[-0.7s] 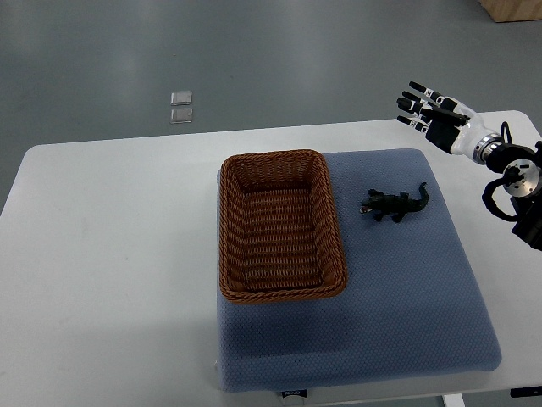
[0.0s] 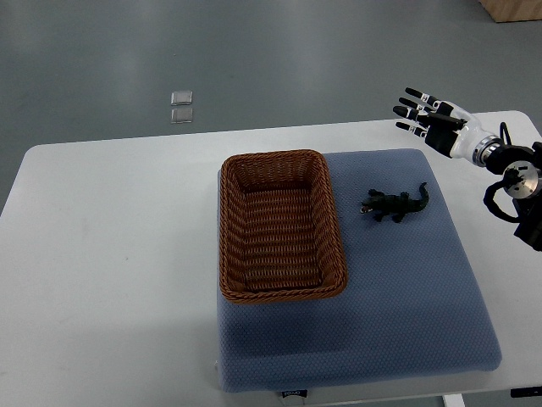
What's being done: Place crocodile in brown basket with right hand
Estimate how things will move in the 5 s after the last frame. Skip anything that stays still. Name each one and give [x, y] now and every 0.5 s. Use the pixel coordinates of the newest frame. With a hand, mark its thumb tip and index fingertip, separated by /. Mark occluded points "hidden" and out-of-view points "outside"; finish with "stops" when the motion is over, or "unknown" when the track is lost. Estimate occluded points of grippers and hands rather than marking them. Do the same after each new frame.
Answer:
dark toy crocodile: [395, 203] [395, 203] [395, 203] [395, 203] [395, 203] [395, 203] [395, 203] [395, 203] [392, 203] [390, 202] [385, 196]
right five-fingered robot hand: [423, 117]/[406, 90] [421, 116]/[405, 87] [420, 115]/[404, 83] [417, 123]/[398, 89] [408, 167]/[370, 130] [402, 206]/[349, 168] [407, 224]/[352, 192] [412, 219]/[359, 187] [409, 217]/[361, 190] [406, 214]/[363, 192] [401, 207]/[364, 187]

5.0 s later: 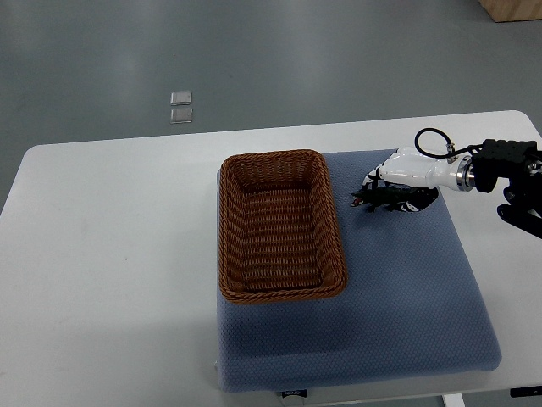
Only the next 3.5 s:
dark toy crocodile: [385, 196] [374, 189] [369, 176] [374, 155] [297, 150] [280, 204] [280, 218] [279, 218]
right five-fingered robot hand: [401, 207]/[364, 187] [395, 195]/[365, 178] [391, 181]/[366, 165] [394, 161]/[370, 145] [321, 156]/[294, 140] [298, 197]/[252, 147] [300, 159]/[281, 96] [369, 133]/[343, 101]

